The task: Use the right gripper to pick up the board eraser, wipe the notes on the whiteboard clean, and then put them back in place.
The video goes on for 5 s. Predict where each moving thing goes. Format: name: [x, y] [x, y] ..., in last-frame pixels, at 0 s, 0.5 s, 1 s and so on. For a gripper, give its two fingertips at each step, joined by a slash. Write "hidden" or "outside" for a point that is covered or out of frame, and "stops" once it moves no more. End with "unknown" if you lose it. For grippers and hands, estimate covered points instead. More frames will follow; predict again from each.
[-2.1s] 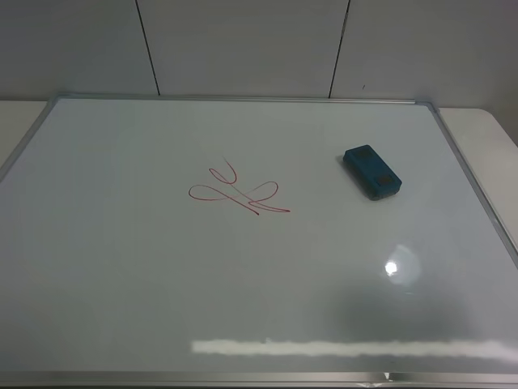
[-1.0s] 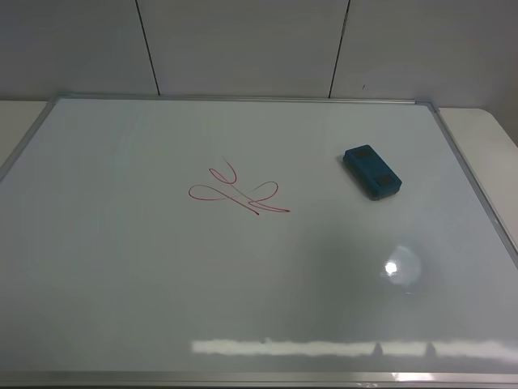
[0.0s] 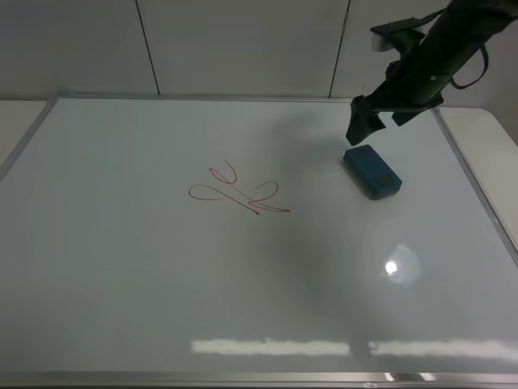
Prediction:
blue board eraser: [372, 172] [372, 172] [372, 172] [372, 172] [372, 172] [372, 172] [342, 149] [281, 149] [213, 176] [179, 194] [183, 196]
black robot gripper: [352, 145]/[399, 126] [349, 158]/[396, 140] [346, 171]/[393, 154] [343, 183]/[389, 168] [348, 182]/[387, 169] [353, 180]/[385, 169] [326, 155]/[355, 144] [264, 156]/[294, 143] [196, 184]/[225, 169] [163, 203]/[191, 186] [167, 205]/[195, 189]

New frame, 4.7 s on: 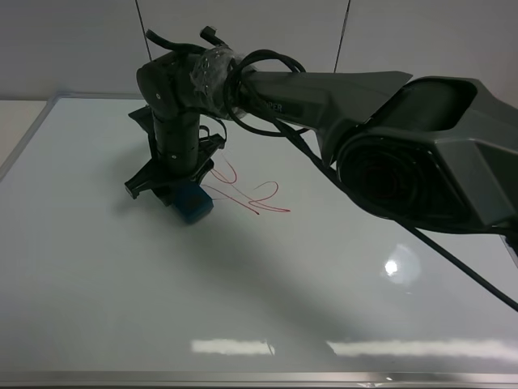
blue board eraser: [183, 197] [184, 196] [190, 193] [222, 180] [255, 167] [271, 161] [245, 177] [214, 195] [212, 197] [221, 198] [232, 196]
black robot gripper: [167, 205]/[194, 189] [167, 206]/[195, 189] [175, 203]/[202, 186] [207, 189]/[235, 176] [239, 175]/[269, 165] [255, 170]/[283, 158] [231, 188]/[256, 171] [201, 208]/[226, 188] [199, 210]/[223, 190] [207, 211]/[233, 191] [217, 209]/[243, 189]

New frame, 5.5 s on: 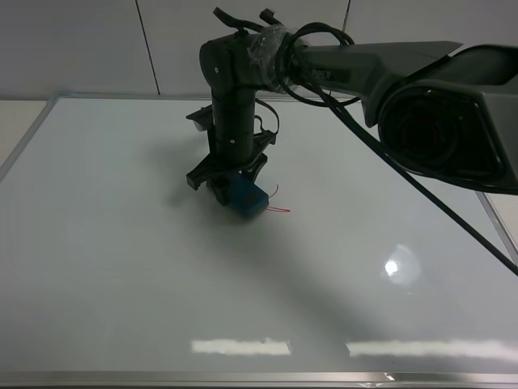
blue board eraser: [239, 192] [270, 193] [275, 198] [281, 202] [244, 224] [256, 214] [306, 186] [356, 182] [406, 200] [437, 238] [438, 241]
black robot gripper: [223, 205]/[250, 186] [254, 204]/[281, 186] [259, 208]/[287, 190] [265, 213]/[293, 195] [227, 237]/[256, 216] [240, 225]/[268, 206] [289, 195]/[318, 179] [336, 190]/[371, 176] [383, 206]/[422, 194] [413, 242]/[454, 232] [415, 245]/[455, 236]

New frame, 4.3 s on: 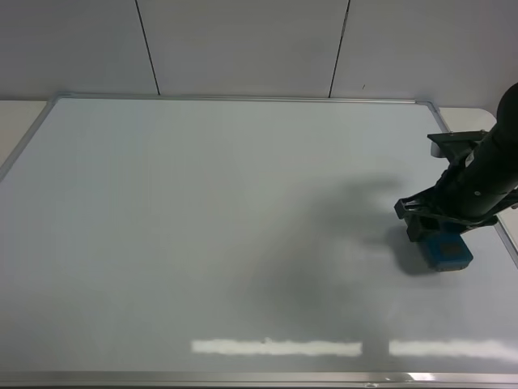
black robot gripper: [413, 241]/[454, 231] [415, 244]/[455, 235] [416, 246]/[456, 238] [414, 247]/[457, 240] [413, 247]/[458, 241] [417, 233]/[463, 232] [406, 235]/[466, 230] [402, 236]/[467, 231] [420, 160]/[494, 158] [435, 99]/[516, 99] outside

